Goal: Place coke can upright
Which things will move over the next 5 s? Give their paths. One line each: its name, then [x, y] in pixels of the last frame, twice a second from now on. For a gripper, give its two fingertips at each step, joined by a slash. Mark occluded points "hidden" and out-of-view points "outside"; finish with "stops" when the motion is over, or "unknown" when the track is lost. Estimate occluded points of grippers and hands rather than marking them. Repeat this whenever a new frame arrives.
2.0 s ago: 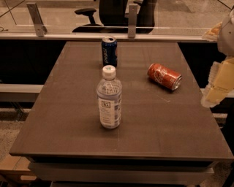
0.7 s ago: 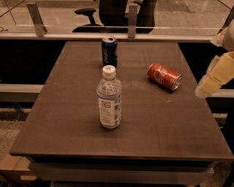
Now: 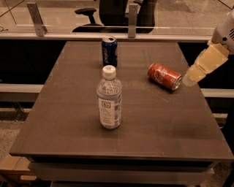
robot gripper: [186, 82]/[190, 75] [179, 77]/[184, 70] [173, 77]/[180, 69] [168, 79]/[176, 69] [163, 81]/[173, 70] [158, 84]/[170, 70] [154, 86]/[167, 69] [152, 87]/[166, 69] [153, 85]/[165, 70] [156, 83]/[165, 71] [159, 80]/[166, 71]

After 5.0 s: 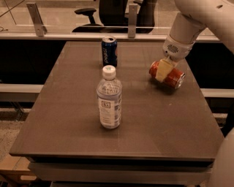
red coke can: [167, 75] [169, 68] [171, 61] [170, 58] [168, 55] [167, 53] [166, 53] [165, 55] [166, 58] [167, 61] [167, 63]
robot gripper: [159, 80]/[166, 71] [160, 74]/[167, 64] [162, 67]/[169, 58] [161, 63]/[166, 54] [159, 59]/[164, 50] [158, 57]/[163, 48] [158, 56]/[162, 47] [158, 58]/[161, 50] [159, 61]/[162, 53] [160, 63]/[163, 55] [161, 65]/[163, 57]

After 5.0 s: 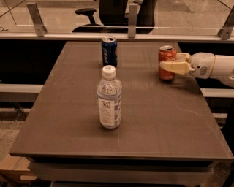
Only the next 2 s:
robot gripper: [161, 65]/[163, 57] [161, 65]/[163, 57] [161, 65]/[163, 57] [162, 70]/[164, 56] [164, 74]/[165, 54]

